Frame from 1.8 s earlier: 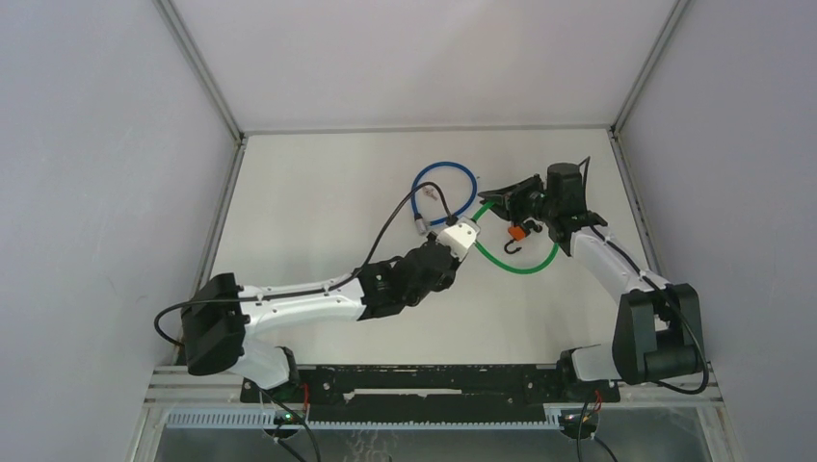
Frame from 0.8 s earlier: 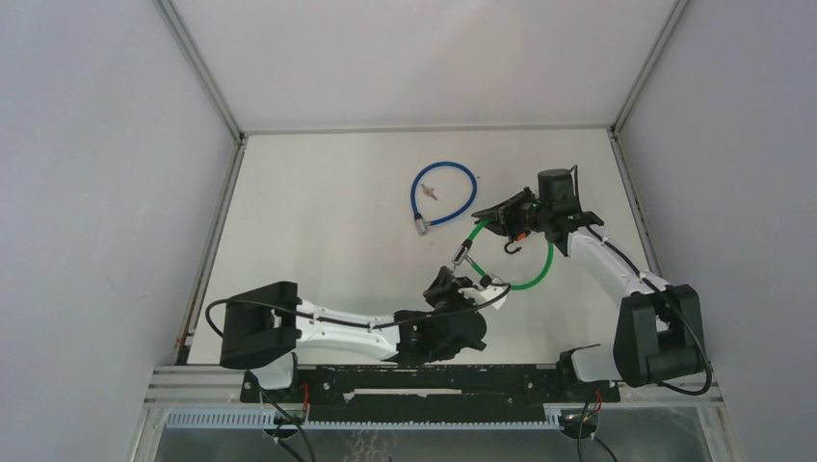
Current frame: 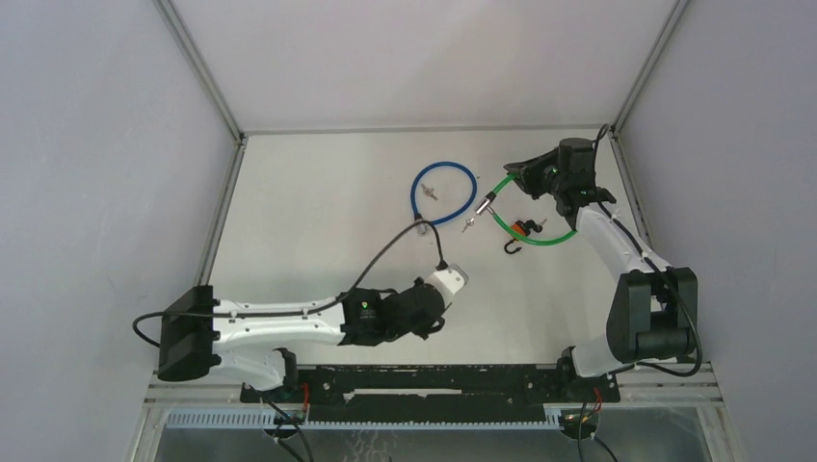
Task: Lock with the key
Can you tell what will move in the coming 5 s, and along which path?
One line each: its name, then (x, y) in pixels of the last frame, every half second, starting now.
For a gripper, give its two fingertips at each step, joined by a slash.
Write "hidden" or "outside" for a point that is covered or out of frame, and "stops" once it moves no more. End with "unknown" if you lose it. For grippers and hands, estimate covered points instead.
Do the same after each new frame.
green cable lock: (529, 208) (503, 218) (488, 212) (480, 210) (463, 209) (418, 188) (405, 169) stops
silver keys: (470, 223) (454, 254) (447, 261) (443, 266) (428, 272) (401, 266) (401, 254) (405, 251) (405, 250) (406, 250) (411, 252)
robot's left gripper: (435, 309)/(435, 309) (397, 233)/(427, 241) (437, 233)/(459, 238) (461, 226)/(462, 226) (443, 229)/(445, 229) (399, 220)/(401, 220) (389, 203)/(390, 204) (392, 203)/(392, 204) (385, 204)/(386, 205) (391, 207)/(392, 208) (397, 209)/(397, 210)
robot's right gripper: (510, 168)/(510, 170) (467, 186)/(469, 187) (443, 190)/(445, 191) (436, 192)/(438, 193) (440, 183)/(452, 191) (470, 198)/(480, 211) (431, 213)/(436, 218) (422, 198)/(422, 198) (444, 188)/(444, 188) (435, 196)/(435, 196) (427, 199)/(427, 199)

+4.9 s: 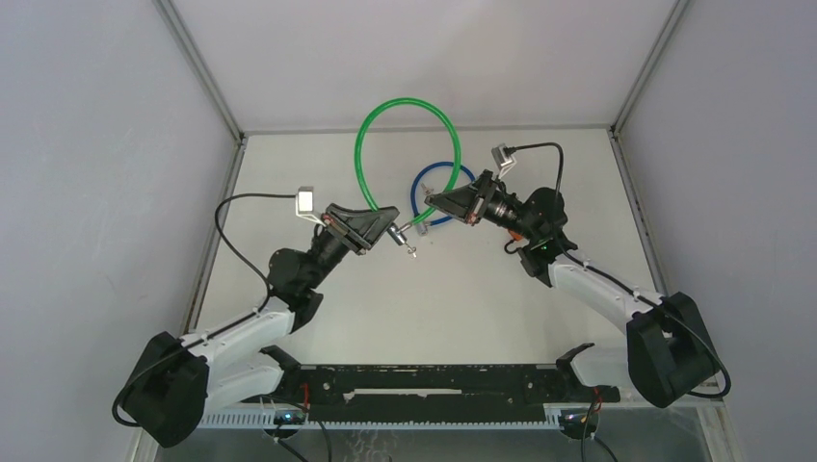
green cable lock: (406, 167) (412, 169) (411, 171) (419, 170) (432, 169) (431, 170) (428, 172) stops
silver keys: (411, 251) (413, 256) (416, 255) (421, 259) (430, 262) (428, 261) stops
robot's left gripper: (396, 208)/(397, 209) (400, 212)/(400, 213) (403, 213)/(403, 214) (412, 214)/(412, 215) (423, 221)/(422, 223) (424, 222)/(423, 224) (420, 219)/(419, 221) (416, 213)/(415, 215) (416, 217)/(416, 218) stops
robot's right gripper: (427, 199)/(427, 199) (435, 193)/(435, 193) (432, 198)/(432, 198) (438, 197)/(438, 197) (453, 196)/(453, 196) (451, 202)/(451, 202) (448, 202)/(448, 202) (442, 217)/(442, 217) (451, 207)/(451, 207) (446, 201)/(446, 201) (445, 200)/(445, 200)

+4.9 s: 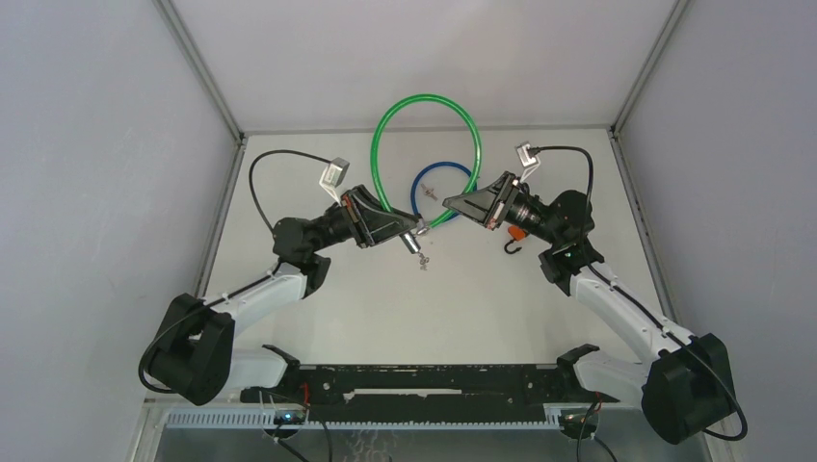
green cable lock: (424, 168) (422, 168) (418, 168) (415, 168) (415, 168) (412, 169) (419, 173) (421, 172) (411, 163) (405, 159) (405, 160)
robot's left gripper: (417, 220)/(416, 221) (417, 220)/(416, 221) (417, 220)/(416, 221) (414, 217)/(413, 219) (411, 214)/(411, 216) (410, 216)/(410, 217) (413, 218)/(413, 220) (412, 215)/(412, 217) (401, 208)/(400, 210) stops
robot's right gripper: (445, 201)/(445, 201) (445, 200)/(445, 200) (439, 205)/(439, 205) (429, 205)/(429, 205) (428, 204)/(428, 204) (426, 205)/(426, 205) (419, 221)/(427, 219) (426, 227)/(437, 222) (436, 246)/(436, 240) (428, 255)/(415, 249) (414, 251)/(402, 247)

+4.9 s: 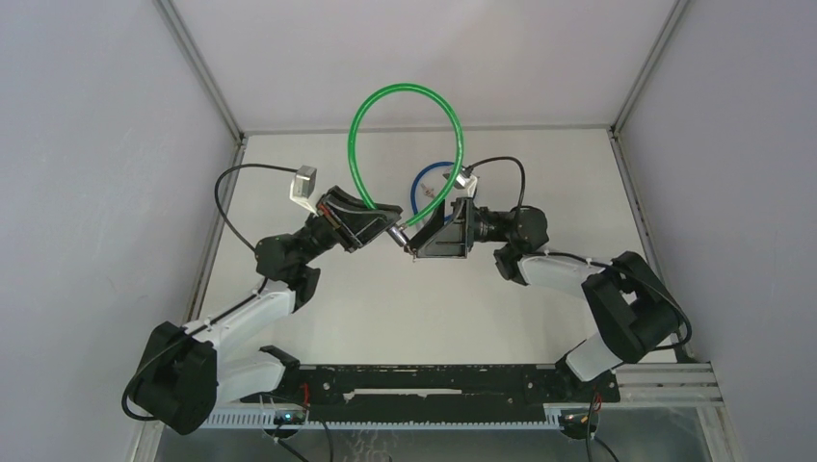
green cable lock: (405, 160) (407, 161) (407, 160) (400, 156) (400, 156) (403, 159) (402, 170) (400, 173) (381, 157) (376, 153) (371, 153)
silver keys: (412, 253) (412, 255) (408, 253) (403, 251) (404, 249) (406, 250) (412, 259) (410, 264) (401, 246) stops
robot's left gripper: (399, 209)/(399, 211) (399, 209)/(399, 212) (398, 208)/(398, 211) (393, 204)/(393, 206) (395, 204)/(395, 206) (395, 202)/(395, 204) (399, 215)/(399, 216) (397, 218)/(397, 219) (379, 198)/(379, 200) stops
robot's right gripper: (416, 251)/(404, 247) (408, 252)/(403, 251) (405, 252)/(405, 252) (401, 246)/(401, 246) (401, 245)/(401, 245) (403, 247)/(403, 247) (412, 258)/(412, 258) (412, 261)/(412, 261) (415, 270)/(414, 264) (403, 241)/(402, 232) (391, 242)/(389, 235)

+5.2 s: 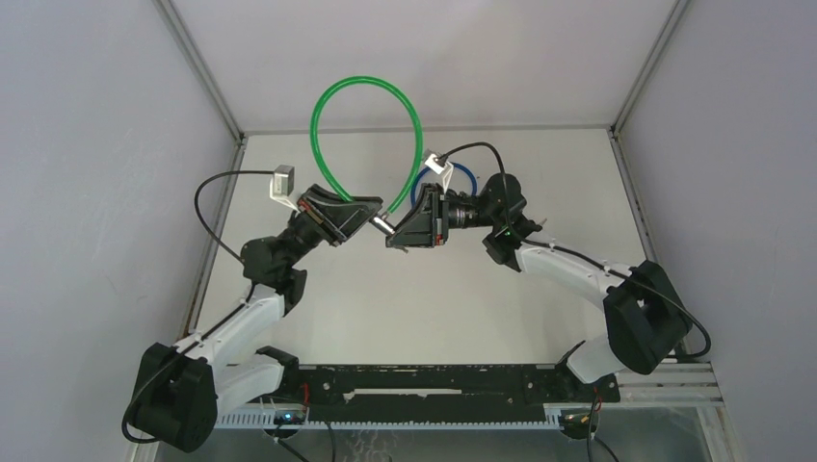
green cable lock: (366, 152) (368, 154) (359, 148) (365, 163) (356, 182) (351, 197) stops
silver keys: (396, 244) (398, 249) (412, 285) (484, 271) (502, 282) (504, 290) stops
robot's left gripper: (380, 199)/(380, 201) (380, 201)/(380, 203) (369, 195)/(370, 197) (370, 194)/(372, 194) (364, 203)/(366, 201) (360, 215)/(362, 213) (354, 229)/(358, 225) (340, 231)/(356, 213) (313, 250)/(340, 231) (337, 254)/(371, 246) (329, 244)/(364, 237)
robot's right gripper: (386, 242)/(385, 239) (388, 246)/(388, 246) (402, 284)/(402, 284) (476, 261)/(476, 261) (498, 274)/(498, 274) (502, 280)/(505, 282) (505, 271)/(523, 286) (524, 236)/(545, 253) (512, 219)/(536, 231) (512, 225)/(535, 238) (514, 223)/(524, 228)

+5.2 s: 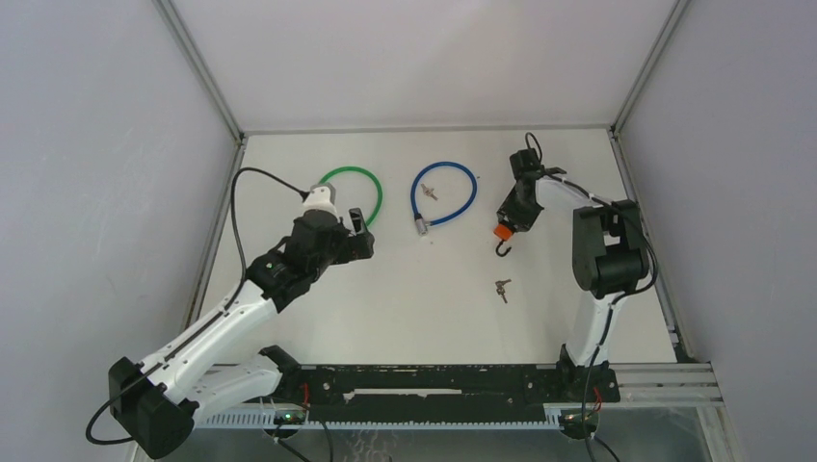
orange padlock: (503, 237) (491, 238) (480, 239) (472, 239) (442, 228) (426, 239) (420, 256) (417, 265) (417, 266) (414, 265) (411, 262)
black-headed keys: hidden hidden hidden (493, 226) (464, 219) (454, 229) (447, 251) (444, 261) stops
robot's left gripper: (336, 242)/(371, 237) (408, 245)/(438, 252) (449, 247)/(475, 264) (466, 250)/(474, 256) (446, 245)/(446, 245) (415, 242)/(415, 242) (405, 267)/(405, 267) (404, 272)/(404, 272) (404, 272)/(404, 272) (405, 273)/(405, 273) (393, 237)/(403, 257)
robot's right gripper: (506, 222)/(518, 229) (483, 227)/(494, 236) (475, 222)/(484, 232) (476, 223)/(485, 234) (477, 220)/(489, 233) (458, 255)/(474, 236) (459, 242)/(470, 207) (434, 275)/(430, 240) (426, 270)/(422, 256) (422, 273)/(421, 270) (420, 265)/(420, 260)

